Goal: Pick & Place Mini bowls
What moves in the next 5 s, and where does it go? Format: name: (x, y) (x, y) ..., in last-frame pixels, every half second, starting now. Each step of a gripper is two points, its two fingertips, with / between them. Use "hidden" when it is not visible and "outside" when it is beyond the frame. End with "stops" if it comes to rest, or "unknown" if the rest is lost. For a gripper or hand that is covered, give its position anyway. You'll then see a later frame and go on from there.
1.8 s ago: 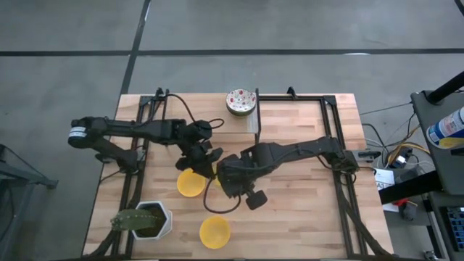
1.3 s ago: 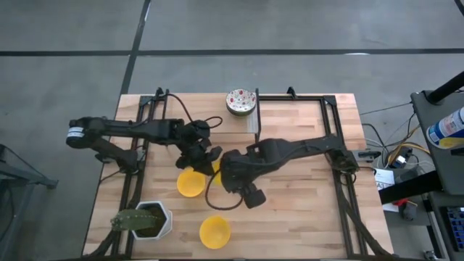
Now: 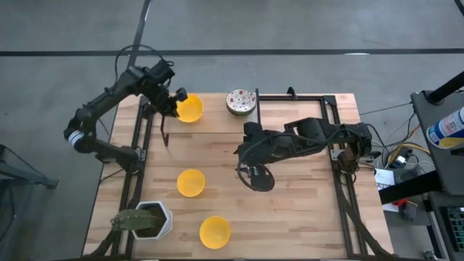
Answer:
yellow mini bowl: (188, 108) (196, 104) (198, 109) stops
yellow mini bowl: (191, 183) (191, 183) (191, 183) (191, 183) (191, 183) (191, 183) (191, 183) (191, 183) (190, 182) (192, 183) (194, 160)
robot's left gripper: (180, 114)/(180, 114) (186, 109)/(187, 109) (185, 112)/(190, 110) (173, 106)/(178, 105) (173, 118)/(177, 119) (175, 131)/(178, 135) (187, 157)/(187, 161) (187, 166)/(188, 171) (187, 170)/(188, 175) (190, 174)/(190, 174) (193, 155)/(193, 155)
robot's right gripper: (236, 169)/(235, 155) (236, 170)/(235, 155) (237, 170)/(235, 155) (238, 177)/(238, 163) (229, 196)/(232, 185) (231, 216)/(235, 207) (237, 217)/(242, 209) stops

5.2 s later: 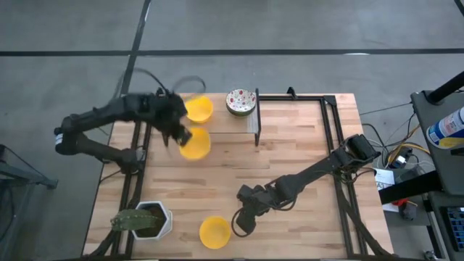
yellow mini bowl: (194, 144) (197, 116) (197, 106) stops
yellow mini bowl: (215, 232) (215, 232) (215, 232) (215, 232) (215, 232) (215, 232) (215, 232) (219, 234) (221, 212) (227, 183) (228, 164)
robot's left gripper: (188, 133)/(188, 133) (187, 98)/(187, 98) (188, 100)/(188, 100) (186, 99)/(190, 101) (182, 90)/(186, 92) (169, 84)/(173, 86) (166, 87)/(169, 89) (169, 93)/(172, 95) (175, 99)/(176, 102) (191, 121)/(193, 124) (203, 138)/(206, 142)
robot's right gripper: (237, 219)/(242, 211) (237, 219)/(242, 210) (237, 219)/(241, 210) (237, 218)/(241, 210) (232, 219)/(238, 212) (223, 223)/(230, 216) (223, 226)/(231, 218) (230, 227)/(232, 225) (231, 202)/(231, 202) (236, 174)/(236, 173) (240, 157)/(240, 157)

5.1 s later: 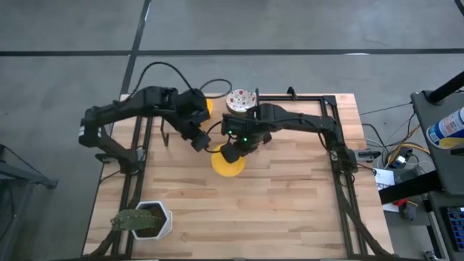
yellow mini bowl: (228, 160) (223, 157) (220, 152) (216, 147) (213, 142) (213, 134) (207, 135) (201, 133) (200, 126) (199, 114) (198, 110)
robot's left gripper: (205, 141)/(208, 145) (212, 145)/(214, 149) (210, 144)/(210, 144) (208, 141)/(208, 141) (205, 132)/(205, 132) (204, 123)/(204, 123) (197, 129)/(197, 129) (192, 124)/(192, 124) (189, 120)/(189, 120) (183, 105)/(183, 105) (185, 96)/(185, 96)
robot's right gripper: (240, 155)/(240, 155) (235, 152)/(235, 152) (232, 150)/(232, 150) (226, 149)/(231, 146) (219, 132)/(226, 125) (215, 123)/(221, 116) (214, 119)/(220, 113) (207, 123)/(213, 117) (206, 126)/(211, 119) (207, 131)/(211, 125) (214, 148)/(217, 142)

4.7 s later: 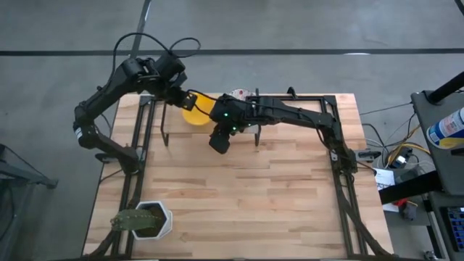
yellow mini bowl: (198, 109) (198, 110) (199, 108) (201, 104) (200, 117) (198, 131) (195, 144) (193, 138) (196, 119) (198, 105) (199, 107)
robot's left gripper: (185, 98)/(185, 98) (184, 99)/(184, 99) (187, 97)/(187, 97) (187, 91)/(187, 91) (197, 104)/(197, 104) (193, 115)/(193, 115) (187, 133)/(187, 133) (182, 132)/(182, 132) (184, 106)/(184, 106) (189, 94)/(189, 94) (189, 99)/(189, 99)
robot's right gripper: (211, 138)/(214, 132) (216, 155)/(218, 150) (217, 162)/(218, 158) (216, 162)/(217, 158) (218, 157)/(219, 153) (292, 94)/(291, 88) (308, 91)/(306, 86) (277, 112)/(276, 108) (250, 139)/(249, 136) (243, 152)/(242, 149) (243, 152)/(242, 149)

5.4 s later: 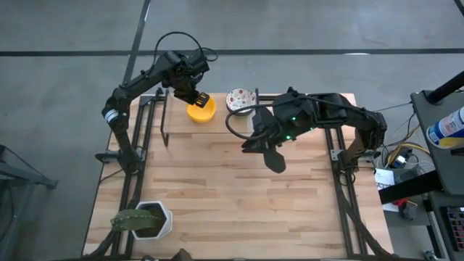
robot's left gripper: (189, 101)/(193, 103) (180, 96)/(185, 98) (185, 98)/(185, 99) (192, 120)/(192, 120) (172, 137)/(172, 137) (173, 148)/(173, 148) (176, 155)/(176, 155) (180, 159)/(180, 159) stops
robot's right gripper: (242, 152)/(242, 149) (241, 150)/(241, 147) (239, 144)/(239, 144) (237, 138)/(237, 138) (251, 140)/(251, 140) (261, 150)/(261, 150) (269, 155)/(269, 155) (275, 150)/(275, 150) (277, 156)/(277, 156) (277, 156)/(277, 156) (286, 156)/(286, 156)

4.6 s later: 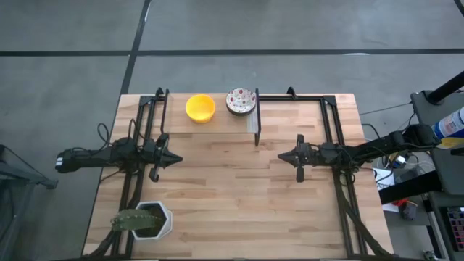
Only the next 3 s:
robot's right gripper: (277, 156)/(277, 156) (287, 157)/(287, 157) stops

